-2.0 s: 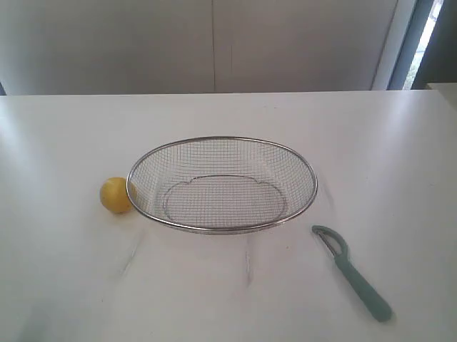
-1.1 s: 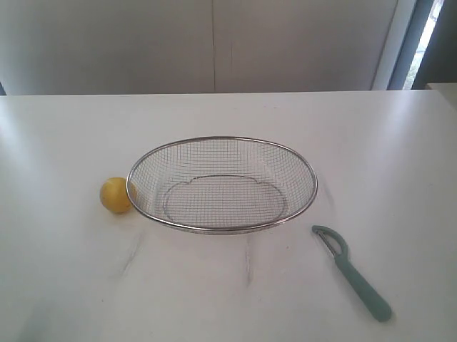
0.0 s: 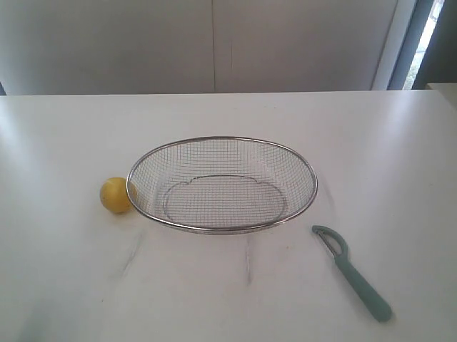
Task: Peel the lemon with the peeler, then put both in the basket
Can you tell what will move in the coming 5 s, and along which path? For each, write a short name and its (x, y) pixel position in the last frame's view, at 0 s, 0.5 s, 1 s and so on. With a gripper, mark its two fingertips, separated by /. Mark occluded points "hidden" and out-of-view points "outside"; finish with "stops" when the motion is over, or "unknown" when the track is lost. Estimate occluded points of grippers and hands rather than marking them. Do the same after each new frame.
robot's right gripper: outside outside outside (397, 232)/(397, 232) (346, 246)/(347, 246) (389, 257)/(389, 257) (375, 243)/(394, 234) (359, 264)/(388, 252) (349, 291)/(382, 276) (348, 301)/(382, 286) (342, 297)/(375, 284)

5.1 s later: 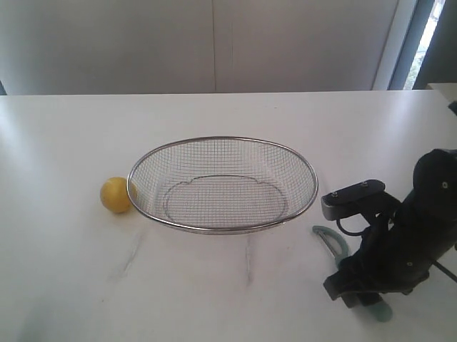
green peeler: (351, 272) (352, 269) (353, 267) (365, 240) (368, 206) (346, 186) (341, 182) stops
robot's right gripper: (343, 301)/(376, 288) (346, 314)/(379, 301) (356, 313)/(374, 305) (366, 284)/(387, 279) (385, 238)/(407, 231) (342, 232)/(361, 220) stops

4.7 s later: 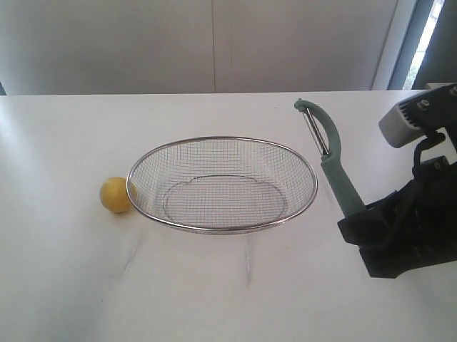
robot's left gripper: outside outside (35, 189)/(38, 191) (38, 166)/(91, 198) (60, 183)/(109, 216) (77, 178)/(123, 214) (85, 176)/(131, 210) (92, 179)/(137, 211) (94, 175)/(139, 206) (96, 184)/(140, 217) (98, 181)/(140, 216)

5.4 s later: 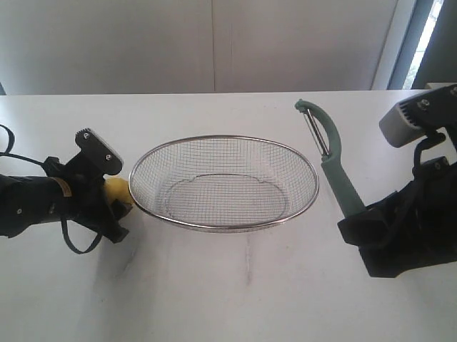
yellow lemon: (118, 194) (91, 198) (59, 138) (84, 145) (108, 152) (133, 158) (133, 156) (133, 155) (133, 154) (138, 150) (159, 166)
green peeler: (341, 182) (341, 182) (341, 182) (343, 164) (344, 145) (345, 127) (303, 155) (271, 166) (222, 192) (192, 202) (191, 205)
robot's left gripper: (102, 188)/(132, 212) (71, 189)/(103, 216) (33, 132)/(81, 150) (101, 147)/(144, 175) (109, 150)/(151, 181) (109, 148)/(152, 178) (109, 146)/(152, 176) (109, 145)/(152, 175) (109, 143)/(152, 173) (110, 133)/(154, 162) (139, 153)/(177, 192)
robot's right gripper: (341, 232)/(360, 221) (341, 232)/(360, 221) (341, 232)/(360, 221) (341, 232)/(360, 221) (341, 197)/(361, 187) (335, 173)/(356, 167) (302, 198)/(320, 191) (270, 211)/(287, 202) (223, 241)/(238, 233) (189, 248)/(202, 244) (189, 255)/(202, 251)

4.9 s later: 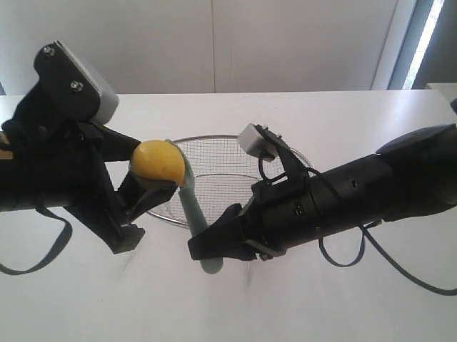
yellow lemon: (158, 165) (164, 167) (165, 168) (164, 170) (164, 170) (164, 170) (164, 170) (164, 172) (162, 174) stops
green peeler: (191, 204) (189, 209) (191, 207) (207, 176) (223, 131) (242, 163) (231, 201) (197, 209) (203, 192) (233, 156) (282, 131)
robot's left gripper: (134, 149)/(173, 187) (143, 154)/(181, 191) (144, 153)/(181, 192) (144, 155)/(181, 194) (144, 155)/(181, 194) (144, 155)/(181, 194) (144, 155)/(181, 194) (144, 157)/(180, 196) (143, 160)/(180, 199) (138, 157)/(175, 195) (138, 157)/(175, 195)
robot's right gripper: (188, 250)/(201, 246) (187, 257)/(200, 254) (188, 255)/(202, 252) (199, 229)/(214, 224) (220, 189)/(236, 180) (282, 175)/(300, 167) (213, 260)/(227, 254) (196, 254)/(209, 249) (204, 245)/(217, 240) (216, 205)/(230, 196) (284, 176)/(302, 168)

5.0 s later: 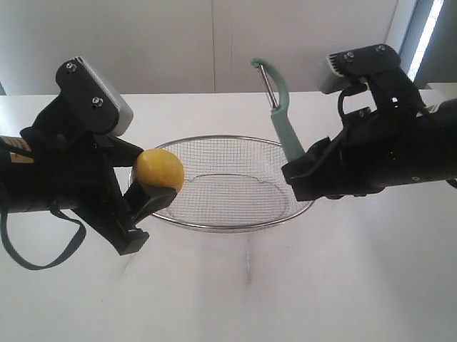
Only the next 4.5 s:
yellow lemon: (159, 172) (159, 172) (159, 172) (159, 172) (159, 172) (166, 176) (174, 180) (183, 185) stops
green peeler: (284, 128) (248, 178) (211, 216) (190, 220) (202, 180) (223, 157) (248, 140) (273, 124) (283, 116) (273, 137)
robot's left gripper: (138, 157)/(175, 195) (138, 157)/(175, 195) (138, 157)/(175, 195) (138, 157)/(175, 195) (138, 157)/(175, 195) (147, 154)/(184, 189) (160, 129)/(196, 145) (167, 180)/(199, 196) stops
robot's right gripper: (283, 176)/(300, 167) (271, 223)/(288, 217) (210, 272)/(226, 263) (194, 268)/(209, 261) (199, 236)/(215, 228) (270, 176)/(288, 170) (274, 168)/(292, 162) (275, 166)/(293, 160) (275, 165)/(293, 160) (273, 166)/(290, 161)

